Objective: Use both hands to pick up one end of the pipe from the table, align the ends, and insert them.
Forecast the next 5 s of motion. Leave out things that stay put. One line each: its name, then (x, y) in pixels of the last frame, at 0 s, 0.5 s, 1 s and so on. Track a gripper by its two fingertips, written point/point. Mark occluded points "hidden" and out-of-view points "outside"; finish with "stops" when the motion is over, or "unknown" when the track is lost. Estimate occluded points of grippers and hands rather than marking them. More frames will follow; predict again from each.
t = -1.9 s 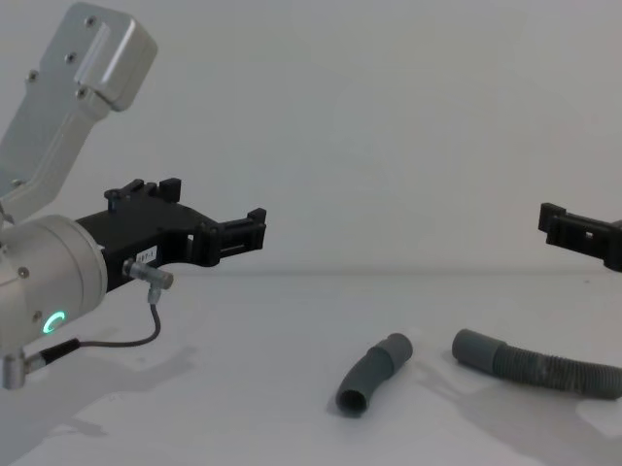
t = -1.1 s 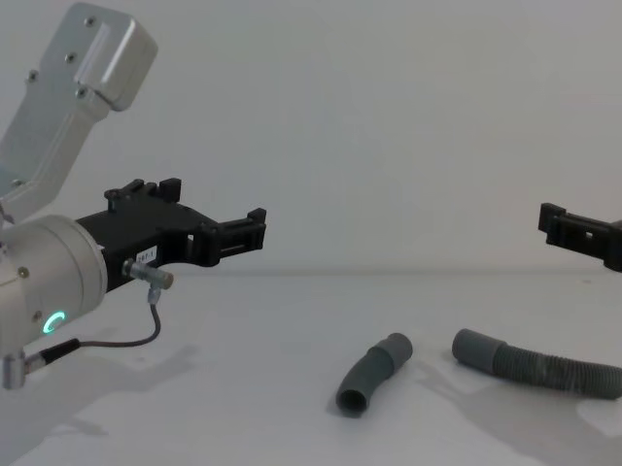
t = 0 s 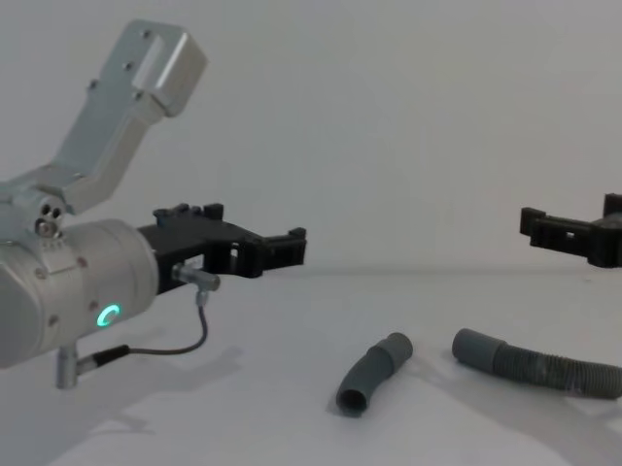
robot's left gripper: (220, 209)/(299, 236) (288, 258)/(371, 276) (344, 274)/(435, 295) (357, 305)/(446, 334) (376, 320)/(463, 351) (369, 330)/(454, 361) (365, 331)/(448, 360) (364, 337)/(446, 367) (363, 343)/(444, 375) stops
robot's right gripper: (525, 220)/(605, 203) (501, 235)/(568, 213) (491, 260)/(545, 234) (498, 305)/(543, 278) (511, 330)/(550, 303) (508, 352)/(543, 324) (503, 356)/(538, 329) (499, 364)/(534, 333) (500, 375)/(535, 343) stops

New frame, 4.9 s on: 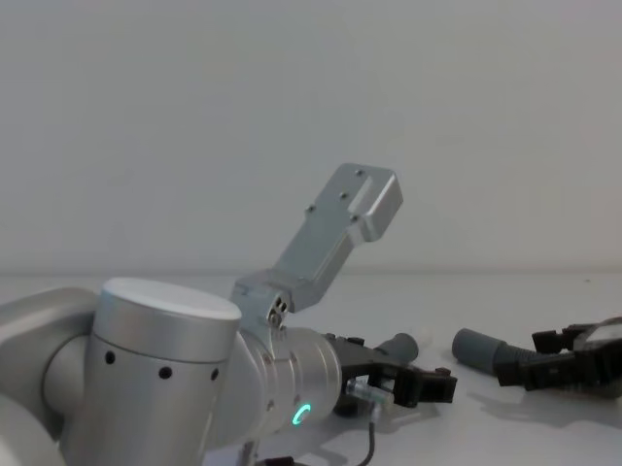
gray hose with white connector: (381, 367) (381, 367) (381, 367) (387, 369) (391, 370) (390, 363) (383, 325) (373, 261) (371, 219) (375, 207) (371, 235)
gray corrugated hose with socket: (540, 369) (540, 369) (539, 370) (537, 373) (537, 376) (541, 374) (562, 354) (608, 316) (620, 292) (620, 274) (618, 262)
robot's left gripper: (361, 347)/(443, 379) (362, 348)/(444, 380) (364, 348)/(443, 380) (381, 355)/(426, 373) (387, 358)/(417, 370) (387, 358)/(417, 370) (380, 309)/(409, 322) (369, 243)/(397, 259) (369, 197)/(394, 219) (379, 185)/(398, 215) (387, 213)/(396, 251)
robot's right gripper: (498, 374)/(534, 343) (499, 380)/(534, 349) (501, 387)/(532, 358) (508, 383)/(525, 366) (514, 379)/(524, 370) (514, 380)/(524, 370) (532, 356)/(543, 345) (583, 319)/(596, 305) (620, 300)/outside outside (620, 259)/outside

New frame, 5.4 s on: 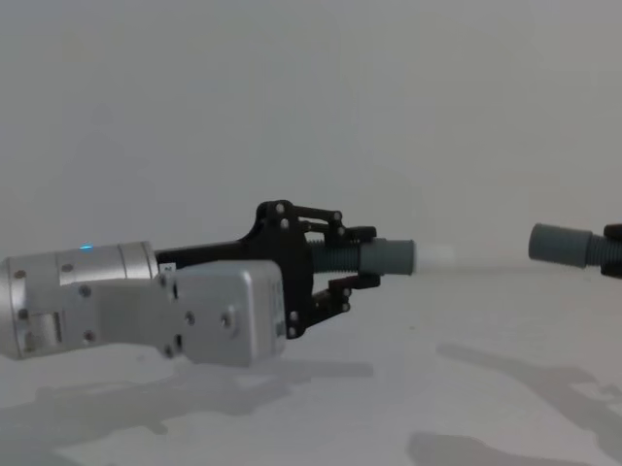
gray hose with white connector: (367, 257) (348, 219) (344, 199) (344, 193) stops
gray corrugated hose with socket: (615, 253) (610, 269) (598, 208) (569, 169) (544, 180) (525, 201) (530, 232) (536, 243) (550, 245) (558, 232) (548, 209)
robot's left gripper: (372, 235)/(375, 275) (348, 196)/(351, 234) (345, 178)/(348, 215) (344, 172)/(348, 210) stops
robot's right gripper: (609, 271)/(610, 241) (609, 288)/(606, 257) (595, 223)/(593, 191) (567, 190)/(564, 159) (541, 199)/(536, 168) (522, 220)/(516, 190) (527, 251)/(522, 220) (534, 265)/(529, 233) (547, 264)/(544, 233) (556, 250)/(553, 219) (545, 229)/(543, 198)

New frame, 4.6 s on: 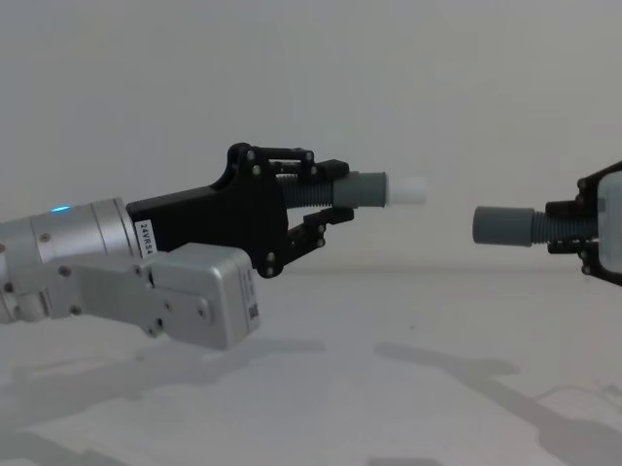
gray corrugated hose with socket: (559, 229) (545, 204) (532, 181) (520, 175) (514, 179) (513, 179) (521, 183) (525, 185) (520, 182) (513, 178) (510, 176)
robot's right gripper: (555, 247)/(553, 216) (543, 224)/(541, 193) (526, 199)/(524, 167) (515, 197)/(512, 165) (509, 199)/(505, 168) (509, 198)/(504, 166) (520, 205)/(514, 174) (524, 204)/(518, 173) (517, 202)/(511, 171) (509, 197)/(503, 166) (503, 196)/(497, 165)

